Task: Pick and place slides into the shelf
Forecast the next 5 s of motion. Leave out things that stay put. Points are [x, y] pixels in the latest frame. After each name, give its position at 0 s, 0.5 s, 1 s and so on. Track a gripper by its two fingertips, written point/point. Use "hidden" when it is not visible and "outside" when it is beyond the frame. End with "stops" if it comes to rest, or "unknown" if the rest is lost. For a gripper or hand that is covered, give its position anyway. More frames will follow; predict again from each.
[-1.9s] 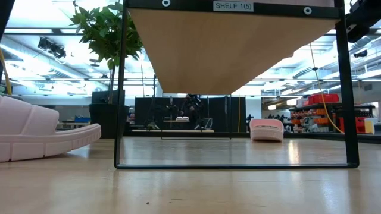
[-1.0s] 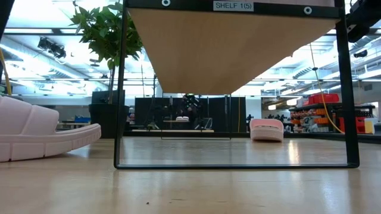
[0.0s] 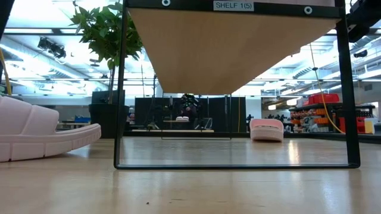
left gripper: outside outside outside outside outside outside outside outside outside [143, 28]/[150, 23] [128, 25]/[136, 21]
right gripper: [335, 27]/[338, 35] [335, 27]/[338, 35] [335, 27]/[338, 35] [335, 27]/[338, 35] [335, 27]/[338, 35] [335, 27]/[338, 35] [335, 27]/[338, 35] [335, 27]/[338, 35] [335, 27]/[337, 35] [325, 36]/[327, 43] [302, 59]/[302, 61]

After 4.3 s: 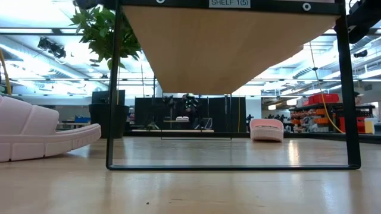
pink slide sandal: [267, 130] [267, 130] [267, 130] [267, 130] [267, 130] [267, 130] [267, 130] [267, 130] [267, 130] [265, 130] [257, 127]
left gripper: [149, 29]/[156, 24] [134, 26]/[142, 22] [119, 24]/[127, 20] [113, 23]/[121, 20] [112, 22]/[121, 19] [110, 19]/[119, 16] [108, 16]/[118, 13] stops
right gripper: [334, 27]/[337, 36] [311, 50]/[312, 54] [288, 73]/[287, 72] [266, 76]/[260, 76] [262, 83]/[253, 84] [269, 101]/[259, 101] [277, 119]/[265, 118] [279, 124]/[266, 122] [276, 126]/[265, 125] [270, 128]/[263, 127] [263, 122]/[259, 121]

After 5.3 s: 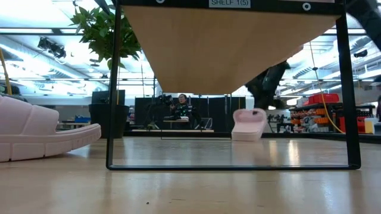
pink slide sandal: [249, 124] [236, 90] hidden hidden hidden hidden hidden hidden [235, 37] [236, 35] [238, 34]
left gripper: [110, 15]/[119, 12] [113, 14]/[121, 11] [116, 17]/[125, 14] [119, 17]/[127, 14] [123, 18]/[131, 15] [131, 20]/[139, 17] [133, 21]/[142, 18] [135, 21]/[143, 18] outside outside outside
right gripper: [260, 114]/[255, 114] [248, 77]/[244, 77] outside outside outside [258, 37]/[256, 40] [263, 36]/[260, 39] [263, 37]/[260, 40] [266, 39]/[264, 42] [271, 38]/[268, 43] [276, 37]/[272, 45]

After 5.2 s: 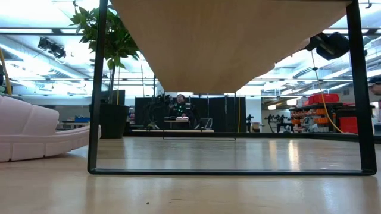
left gripper: outside [124, 18]/[138, 15] [117, 21]/[133, 18] [63, 20]/[82, 17] [20, 26]/[40, 21] [9, 33]/[30, 25] outside outside outside outside outside
right gripper: [278, 37]/[274, 46] [301, 37]/[297, 46] [313, 35]/[308, 44] [322, 30]/[316, 42] [324, 28]/[317, 41] [316, 24]/[309, 36] [300, 17]/[294, 27] outside outside outside outside

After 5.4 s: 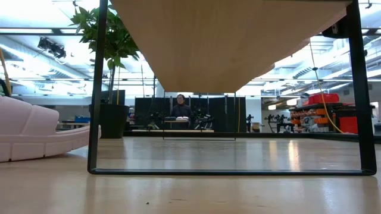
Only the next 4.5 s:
left gripper: outside outside outside outside outside outside outside outside [1, 123]/[11, 119] [3, 130]/[17, 125]

